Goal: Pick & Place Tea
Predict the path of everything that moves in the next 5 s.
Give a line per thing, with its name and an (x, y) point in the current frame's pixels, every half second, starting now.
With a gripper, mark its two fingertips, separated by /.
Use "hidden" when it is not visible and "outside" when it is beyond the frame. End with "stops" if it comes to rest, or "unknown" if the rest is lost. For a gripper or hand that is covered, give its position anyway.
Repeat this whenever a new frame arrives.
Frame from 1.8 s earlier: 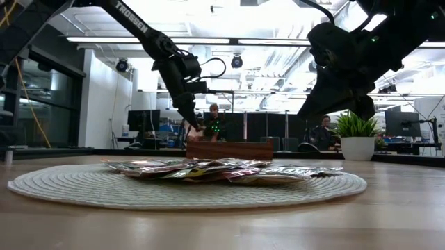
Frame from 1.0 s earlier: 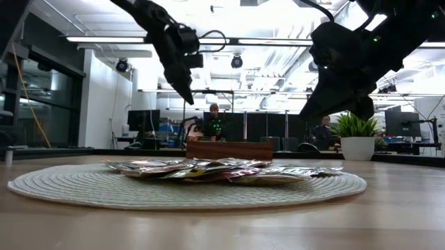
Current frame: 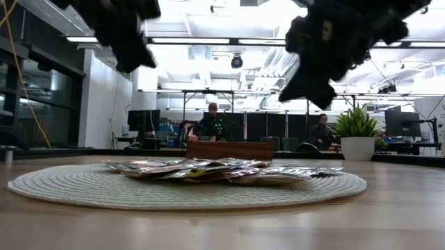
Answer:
robot's left gripper: (158, 50)/(158, 50) (154, 46)/(154, 46) (143, 95)/(143, 95) (158, 109)/(158, 109) (159, 132)/(159, 132) (146, 160)/(146, 160) stops
robot's right gripper: (277, 99)/(277, 99) (266, 81)/(266, 81) (270, 90)/(270, 90) (254, 67)/(254, 67) (258, 65)/(258, 65) (254, 63)/(254, 63) (227, 105)/(233, 119) (209, 114)/(225, 143) (194, 133)/(211, 156) (198, 138)/(215, 160) (193, 144)/(210, 166)

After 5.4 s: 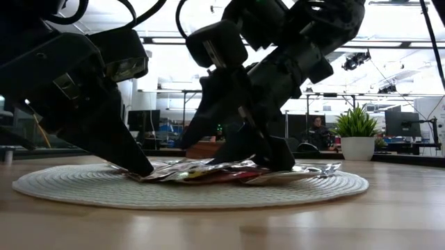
pale pink tea packet: (174, 169) (177, 165) (171, 160) (165, 154) (165, 153) (169, 158) (177, 167) (177, 167) (176, 164) (175, 161) (169, 163)
green tea packet: (206, 170) (207, 165) (207, 151) (207, 137) (202, 152) (198, 169) stops
robot's left gripper: (147, 161)/(147, 161) (147, 161)/(147, 161) (147, 162)/(147, 162) (146, 162)/(146, 162) (146, 162)/(146, 162) (146, 162)/(146, 162) (146, 162)/(146, 162) (146, 162)/(146, 162) (151, 158)/(151, 158) (152, 157)/(152, 157) (153, 127)/(152, 125)
robot's right gripper: (184, 148)/(201, 172) (176, 133)/(191, 157) (170, 120)/(175, 131) (171, 118)/(176, 130) (165, 106)/(175, 131) (169, 115)/(180, 138) (184, 138)/(196, 158) (186, 141)/(198, 161) (180, 138)/(191, 156) (186, 147)/(187, 148) (187, 148)/(187, 148)

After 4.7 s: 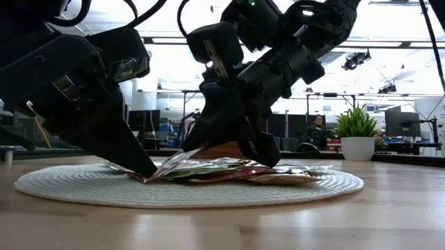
pale pink tea packet: (175, 162) (165, 163) (177, 70) (225, 29) (245, 42) (236, 67) (228, 86) (229, 112) (231, 124) (232, 134) (231, 136)
robot's left gripper: (153, 154)/(153, 154) (146, 105)/(145, 101) (110, 63)/(109, 59) (125, 40)/(122, 31) (156, 27)/(155, 18) (158, 32)/(158, 22) (158, 31)/(157, 21) (155, 40)/(154, 31) stops
robot's right gripper: (187, 148)/(187, 148) (186, 147)/(186, 147) (191, 60)/(191, 60) (234, 21)/(234, 21) (250, 36)/(250, 36) (237, 60)/(237, 60) (230, 79)/(230, 79) (228, 108)/(228, 108) (233, 125)/(233, 125) stops

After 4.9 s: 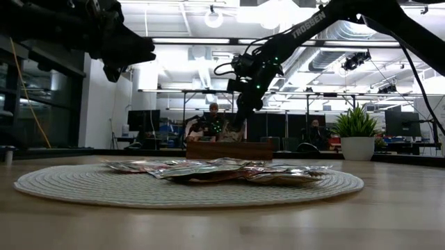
robot's left gripper: (155, 40)/(154, 31) (155, 40)/(154, 31) (155, 40)/(154, 31) (151, 57)/(150, 49) (165, 84)/(165, 75) (201, 97)/(199, 88) (201, 113)/(200, 104) (202, 114)/(200, 105) (216, 107)/(215, 99) (215, 121)/(215, 112) (210, 128)/(209, 120)
robot's right gripper: (233, 125)/(233, 125) (234, 126)/(234, 125) (233, 123)/(233, 122) (240, 100)/(240, 100) (245, 113)/(245, 113) (251, 111)/(251, 111) (248, 132)/(248, 132) (248, 148)/(248, 148) (248, 151)/(248, 151) (251, 157)/(251, 157) (250, 165)/(250, 165)

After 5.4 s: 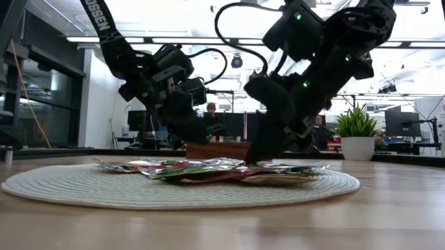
green tea packet: (193, 171) (193, 171) (193, 171) (197, 171) (204, 172) (202, 172) (201, 172) (209, 173) (228, 174) (238, 174) (238, 174)
round woven placemat: (181, 184) (181, 184) (181, 184) (183, 185) (186, 186) (185, 186) (185, 185) (189, 188) (198, 191) (203, 192) (203, 192)
pile of assorted foil tea packets: (213, 172) (213, 172) (213, 172) (215, 172) (218, 172) (217, 172) (217, 172) (221, 173) (230, 173) (234, 174) (234, 174)
robot's left gripper: (210, 129)/(209, 121) (210, 129)/(209, 121) (209, 129)/(209, 121) (203, 142)/(205, 133) (203, 141)/(206, 131) (209, 140)/(212, 133) (208, 145)/(212, 139) (210, 151)/(218, 138) (210, 151)/(217, 138) (212, 146)/(212, 146) (211, 146)/(211, 146)
robot's right gripper: (246, 162)/(246, 162) (240, 153)/(240, 153) (242, 167)/(242, 167) (243, 168)/(243, 168) (242, 167)/(242, 167) (241, 167)/(241, 167) (241, 166)/(241, 166) (240, 166)/(240, 166) (239, 165)/(239, 165) (239, 164)/(239, 164) (237, 161)/(237, 161)

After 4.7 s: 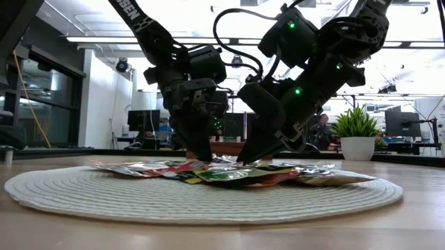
pale pink tea packet: (220, 162) (219, 160) (220, 155) (214, 135) (214, 109) (215, 102) (221, 113) (226, 120) (225, 128) stops
robot's left gripper: (212, 146)/(212, 146) (211, 146)/(211, 146) (211, 135)/(211, 135) (211, 104)/(211, 104) (214, 74)/(214, 74) (207, 81)/(207, 81) (218, 92)/(218, 92) (223, 96)/(223, 96) (220, 110)/(220, 110) (223, 112)/(223, 112) (223, 112)/(223, 112)
robot's right gripper: (239, 164)/(239, 164) (232, 134)/(232, 134) (250, 75)/(250, 75) (266, 86)/(266, 86) (266, 86)/(266, 86) (267, 88)/(267, 88) (268, 89)/(268, 89) (275, 96)/(275, 96) (283, 99)/(283, 99) (287, 99)/(287, 99) (288, 100)/(288, 100)

